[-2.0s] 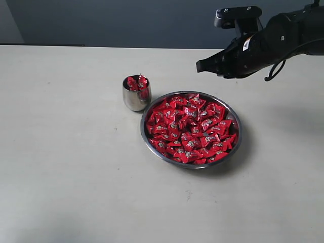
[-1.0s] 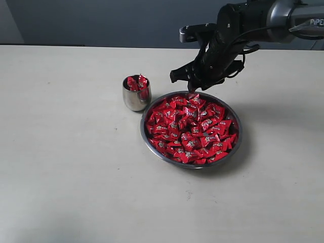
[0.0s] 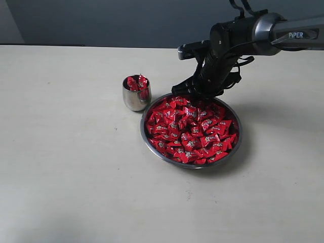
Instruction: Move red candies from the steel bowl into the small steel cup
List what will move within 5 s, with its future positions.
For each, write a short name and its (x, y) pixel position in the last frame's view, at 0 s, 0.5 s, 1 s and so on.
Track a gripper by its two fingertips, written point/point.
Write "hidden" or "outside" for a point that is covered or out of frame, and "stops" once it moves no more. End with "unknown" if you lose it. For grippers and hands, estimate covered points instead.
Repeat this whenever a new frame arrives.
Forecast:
red wrapped candy: (197, 102) hidden (194, 99) hidden hidden hidden (135, 84) stops
robot's right gripper: (190, 105)/(203, 102) (193, 108)/(200, 106) (196, 102)/(202, 100) (189, 91)/(195, 90) (155, 67)/(161, 66) (121, 68)/(128, 67) (125, 83)/(132, 82) (127, 83)/(133, 82) (126, 83)/(135, 81) (126, 82)/(135, 80) (129, 82)/(138, 79)

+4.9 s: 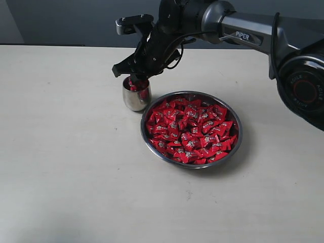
robot's right gripper: (129, 82)/(138, 80) (129, 82)/(138, 79) (124, 87)/(133, 85) (125, 87)/(134, 84) (122, 87)/(137, 82) (121, 82)/(136, 76) (122, 68)/(137, 63) (146, 29)/(146, 29) (217, 6)/(217, 6) outside (249, 4)/(249, 4)

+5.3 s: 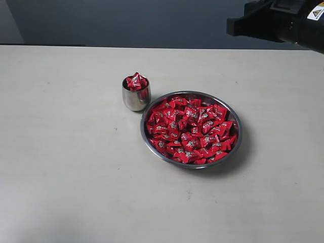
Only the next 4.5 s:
robot's right gripper: (248, 7)/(248, 7) outside outside outside outside outside outside stops

